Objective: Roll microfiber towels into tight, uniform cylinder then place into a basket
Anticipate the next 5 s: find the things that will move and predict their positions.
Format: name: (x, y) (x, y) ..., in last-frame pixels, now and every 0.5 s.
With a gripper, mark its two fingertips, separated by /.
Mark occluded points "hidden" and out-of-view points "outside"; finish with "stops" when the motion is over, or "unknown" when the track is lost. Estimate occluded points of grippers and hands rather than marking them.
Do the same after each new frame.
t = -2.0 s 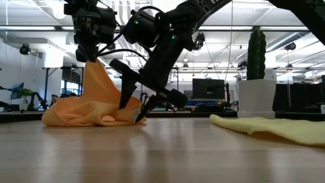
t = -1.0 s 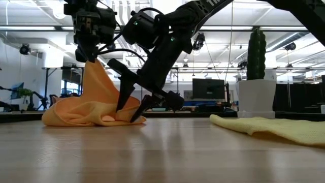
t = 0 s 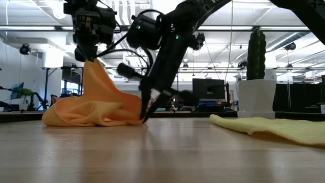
orange microfiber towel: (94, 102) (112, 84) (130, 65) (136, 65) (139, 57) (129, 58) (148, 84) (146, 84) (146, 77) (153, 77) (155, 77)
robot's left gripper: (91, 62)/(91, 62) (89, 43)/(89, 43) (93, 13)/(93, 13) (108, 12)/(108, 12) (112, 14)/(112, 14) (78, 3)/(78, 3) (29, 9)/(29, 9) outside outside (114, 30)/(103, 14) (126, 52)/(116, 42)
robot's right gripper: (141, 120)/(142, 120) (154, 56)/(154, 56) (174, 14)/(174, 14) (178, 11)/(178, 11) (181, 6)/(181, 6) (181, 1)/(181, 1) outside outside outside outside outside

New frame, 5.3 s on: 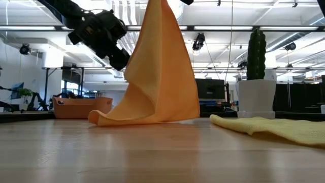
orange microfiber towel: (155, 77) (155, 77) (155, 77) (155, 77) (154, 77) (153, 76) (151, 72) (141, 66) (138, 57) (115, 78) (107, 89)
robot's left gripper: (131, 64)/(123, 55) (131, 70)/(123, 60) (126, 71)/(117, 60) (124, 70)/(118, 62) (120, 67)/(118, 64) (119, 68)/(117, 65) (103, 43)/(103, 43) (108, 23)/(108, 23) (94, 12)/(94, 12) (51, 42)/(51, 42) (32, 40)/(32, 40)
robot's right gripper: outside outside outside outside outside outside outside (164, 5)/(164, 5) outside (174, 39)/(174, 39) (174, 35)/(174, 36)

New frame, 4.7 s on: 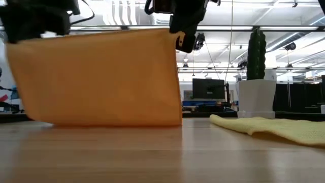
orange microfiber towel: (99, 82) (113, 94) (119, 100) (119, 103) (124, 110) (115, 106) (120, 110) (122, 111) (122, 112) (118, 117) (115, 120)
robot's left gripper: (11, 44)/(11, 44) (65, 58)/(65, 58) (68, 65)/(68, 65) (80, 74)/(80, 74) (86, 92)/(86, 92) (82, 76)/(82, 76) (84, 87)/(84, 87) (87, 92)/(87, 92) (86, 94)/(86, 94) (86, 91)/(85, 92) (83, 79)/(82, 76)
robot's right gripper: (173, 31)/(173, 31) (168, 56)/(168, 56) (171, 69)/(171, 69) (171, 72)/(171, 73) (174, 89)/(174, 89) (178, 95)/(178, 95) (173, 92)/(173, 92) (173, 92)/(173, 92) (173, 93)/(173, 93) (171, 92)/(173, 93) (166, 81)/(172, 84)

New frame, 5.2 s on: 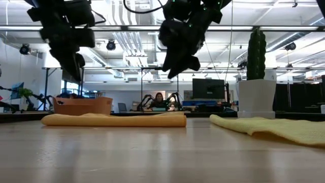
orange microfiber towel: (115, 120) (115, 120) (115, 120) (115, 120) (113, 120) (113, 120) (114, 121) (120, 121) (128, 121) stops
robot's left gripper: (78, 80)/(76, 77) (74, 80)/(71, 74) (62, 78)/(57, 72) (58, 92)/(49, 86) (56, 115)/(47, 112) (36, 127)/(25, 120) (58, 121)/(51, 113) (81, 126)/(86, 118) (137, 65)/(138, 64) (103, 20)/(103, 20) outside
robot's right gripper: (163, 71)/(168, 77) (163, 70)/(168, 76) (193, 79)/(195, 83) (200, 60)/(203, 69) (194, 52)/(201, 64) (192, 50)/(200, 62) (182, 21)/(188, 35) (197, 12)/(201, 20) (206, 25)/(206, 34) (185, 18)/(188, 28) (137, 34)/(143, 44)

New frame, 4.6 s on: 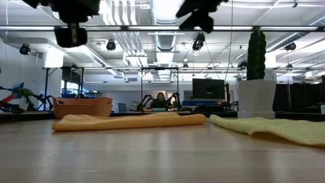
orange microfiber towel: (128, 121) (128, 121) (128, 121) (128, 121) (128, 121) (128, 121) (128, 121) (126, 122) (117, 122) (99, 89) (102, 89)
robot's left gripper: (97, 13)/(97, 13) outside outside outside outside outside outside outside outside outside outside
robot's right gripper: (175, 18)/(178, 29) (131, 39)/(138, 49) (89, 52)/(100, 62) (71, 66)/(84, 75) (62, 91)/(75, 95) (52, 99)/(66, 102) (51, 122)/(66, 122) (47, 128)/(57, 129) (44, 114)/(44, 114) (87, 32)/(87, 32) (96, 32)/(96, 33)

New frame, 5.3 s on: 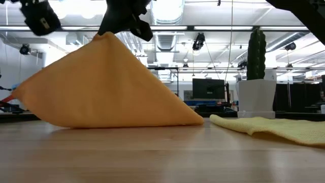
orange microfiber towel: (104, 89) (111, 86) (111, 84) (114, 81) (120, 79) (121, 70) (123, 63) (125, 60) (127, 52) (111, 62) (91, 77)
robot's left gripper: (47, 16)/outside (57, 44)/(44, 22) (54, 69)/(42, 51) (45, 80)/(39, 72) (47, 60)/(47, 60) (51, 37)/(51, 37) (79, 19)/(79, 19) (85, 17)/(85, 17) (94, 13)/(94, 13) (36, 48)/(36, 48) (7, 30)/(7, 30)
robot's right gripper: (101, 33)/(102, 33) (107, 28)/(108, 28) (108, 26)/(108, 26) (115, 22)/(115, 22) (121, 23)/(121, 23) (133, 3)/(133, 3) (139, 1)/(139, 1) (147, 6)/(147, 6) (152, 9)/(152, 9) (149, 31)/(149, 31) (159, 36)/(159, 36)

